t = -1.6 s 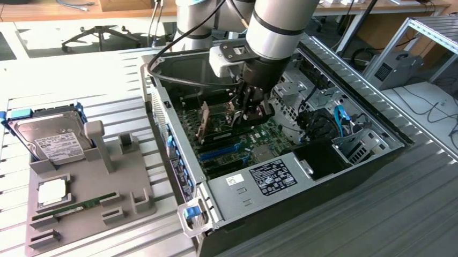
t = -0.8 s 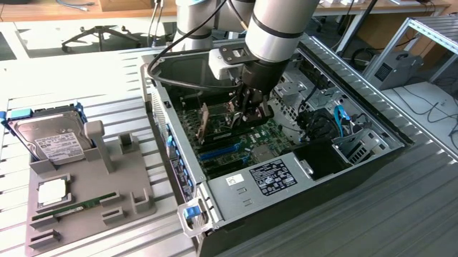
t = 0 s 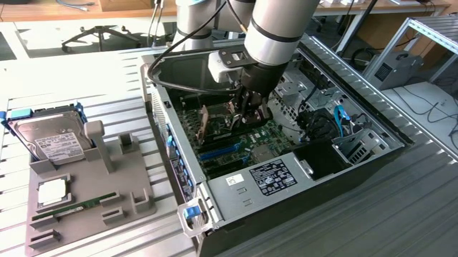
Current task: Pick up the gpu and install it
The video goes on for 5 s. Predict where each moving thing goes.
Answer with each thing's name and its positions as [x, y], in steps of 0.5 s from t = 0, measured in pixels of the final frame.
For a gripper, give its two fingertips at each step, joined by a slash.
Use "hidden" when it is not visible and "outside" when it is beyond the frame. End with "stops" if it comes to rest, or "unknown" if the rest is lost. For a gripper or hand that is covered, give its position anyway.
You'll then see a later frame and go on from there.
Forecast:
graphics card: [235, 125] [234, 126] [233, 126] [231, 127] [230, 128] [230, 128] [229, 128] [229, 128] stops
gripper: [239, 118]/[242, 124] [239, 120]/[242, 126] [237, 121]/[240, 127] [235, 122]/[238, 128] [235, 123]/[238, 129] [234, 123]/[237, 129] [234, 124]/[237, 130] [234, 124]/[237, 131] [233, 125]/[236, 131] stops

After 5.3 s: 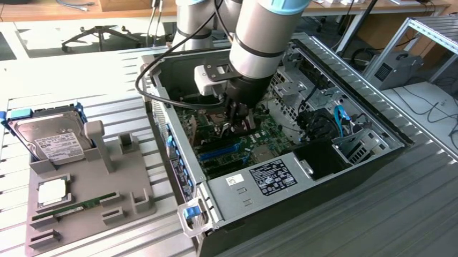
gripper: [228, 127]/[231, 133] [227, 128]/[230, 134] [226, 128]/[229, 134] [226, 128]/[228, 134] [225, 128]/[228, 134] [226, 132]/[229, 138] [226, 133]/[230, 139] [224, 130]/[228, 135] [220, 130]/[224, 136] stops

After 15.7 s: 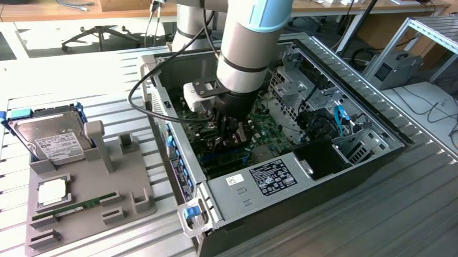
gripper: [221, 141]/[224, 147] [221, 141]/[224, 147] [220, 141]/[224, 148] [220, 140]/[224, 149] [220, 139]/[225, 148] [220, 137]/[225, 146] [221, 136]/[225, 145] [221, 136]/[225, 144] [221, 132]/[226, 141] [221, 130]/[226, 139] [225, 131]/[226, 134]

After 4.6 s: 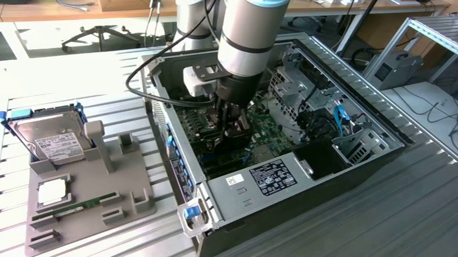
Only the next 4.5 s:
gripper: [221, 129]/[226, 138] [227, 132]/[227, 133] [231, 131]/[231, 131] [232, 131]/[232, 131] [232, 131]/[232, 131] [231, 131]/[231, 131] [221, 135]/[221, 135] [220, 138]/[220, 138] stops

